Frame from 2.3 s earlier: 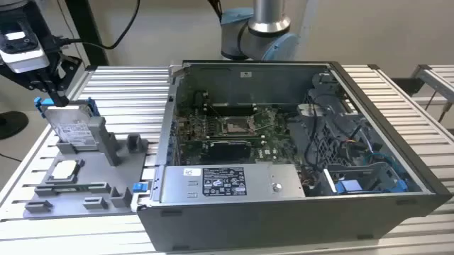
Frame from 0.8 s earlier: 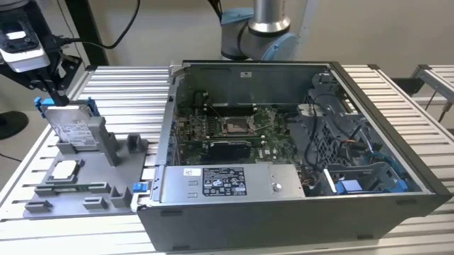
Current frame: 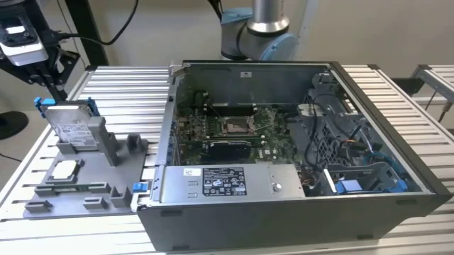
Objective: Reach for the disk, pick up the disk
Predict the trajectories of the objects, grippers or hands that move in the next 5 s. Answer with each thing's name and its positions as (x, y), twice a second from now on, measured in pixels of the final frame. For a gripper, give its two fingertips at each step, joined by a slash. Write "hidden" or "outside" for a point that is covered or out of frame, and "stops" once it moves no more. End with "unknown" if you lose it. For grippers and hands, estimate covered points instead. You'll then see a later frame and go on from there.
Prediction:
black robot gripper: (58, 101)/(65, 100) (53, 99)/(59, 98) (47, 97)/(53, 97) (42, 95)/(48, 95) (40, 95)/(46, 94) stops

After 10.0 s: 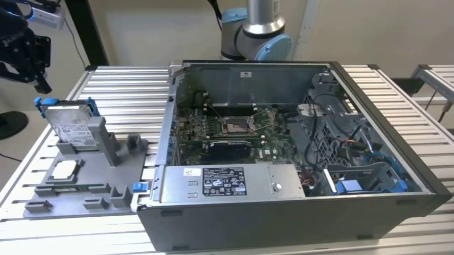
black robot gripper: (45, 94)/(49, 91) (45, 94)/(49, 91) (44, 94)/(48, 92) (44, 94)/(48, 92) (43, 96)/(47, 93) (42, 97)/(46, 95) (42, 98)/(45, 96) (42, 98)/(45, 96) (42, 98)/(45, 96) (39, 100)/(46, 93) (35, 103)/(48, 89)

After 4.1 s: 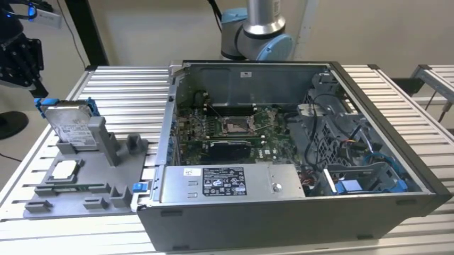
black robot gripper: (42, 98)/(45, 96) (38, 100)/(47, 92) (35, 103)/(48, 89) (34, 105)/(49, 88) (36, 106)/(51, 89) (38, 107)/(52, 90) (40, 108)/(53, 91) (41, 109)/(55, 93) (43, 112)/(56, 95) (45, 114)/(57, 98) (47, 117)/(59, 101)

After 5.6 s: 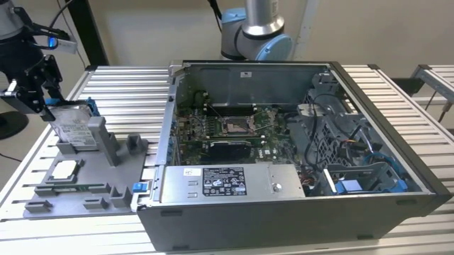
black robot gripper: (50, 120)/(62, 104) (52, 123)/(64, 106) (54, 125)/(66, 108) (57, 125)/(68, 108) (60, 125)/(71, 109) (61, 126)/(71, 110) (60, 127)/(71, 110) (59, 129)/(70, 112) (59, 129)/(70, 112) stops

